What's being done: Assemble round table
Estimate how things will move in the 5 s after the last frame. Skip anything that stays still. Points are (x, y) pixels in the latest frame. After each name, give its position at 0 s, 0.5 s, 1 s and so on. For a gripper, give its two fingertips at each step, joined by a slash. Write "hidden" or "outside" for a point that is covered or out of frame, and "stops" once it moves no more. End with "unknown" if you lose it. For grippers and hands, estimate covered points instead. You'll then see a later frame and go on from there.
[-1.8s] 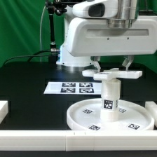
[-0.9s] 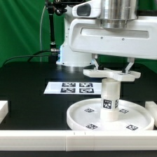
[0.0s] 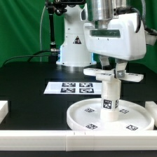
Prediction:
gripper: (109, 74)/(118, 77) (112, 74)/(114, 78) (115, 75)/(112, 79) (116, 66)/(115, 70) (112, 66)/(127, 68) (107, 66)/(132, 66) (100, 67)/(130, 64) (100, 68)/(128, 64) (104, 71)/(122, 65) (105, 72)/(116, 66) (109, 78)/(114, 70)

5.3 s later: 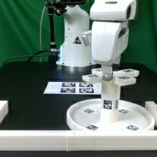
white cross-shaped table base: (111, 77) (109, 76) (108, 76) (109, 76) (110, 77) (110, 77) stops
white cylindrical table leg: (111, 97) (109, 96) (107, 96) (108, 96) (108, 96) (109, 96) stops
white round tabletop: (111, 118) (109, 117) (108, 117) (108, 117) (108, 116) (109, 117) (110, 117) stops
gripper: (109, 79)/(114, 72) (106, 80)/(111, 74) (104, 79)/(111, 74) (100, 78)/(117, 76) (100, 77)/(120, 77) (101, 77)/(119, 78) (107, 77)/(119, 79) (109, 77)/(115, 80) (114, 77)/(109, 81) (115, 70)/(110, 74) (113, 69)/(116, 73)

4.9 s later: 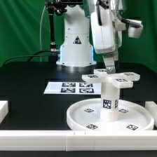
gripper: (115, 69)/(113, 73) (113, 67)/(134, 70) (109, 69)/(137, 70) (103, 70)/(134, 68) (105, 72)/(132, 68) (109, 71)/(126, 66) (111, 72)/(123, 66) (110, 75)/(121, 68) (109, 77)/(120, 70) (106, 78)/(118, 71) (104, 81)/(115, 73)

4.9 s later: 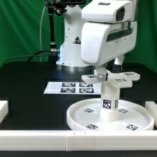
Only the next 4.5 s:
gripper: (104, 80)/(116, 73) (104, 82)/(116, 74) (106, 80)/(114, 75) (101, 79)/(117, 77) (102, 78)/(122, 79) (104, 77)/(122, 80) (108, 77)/(117, 80) (111, 77)/(114, 81) (116, 77)/(109, 80) (118, 70)/(108, 74)

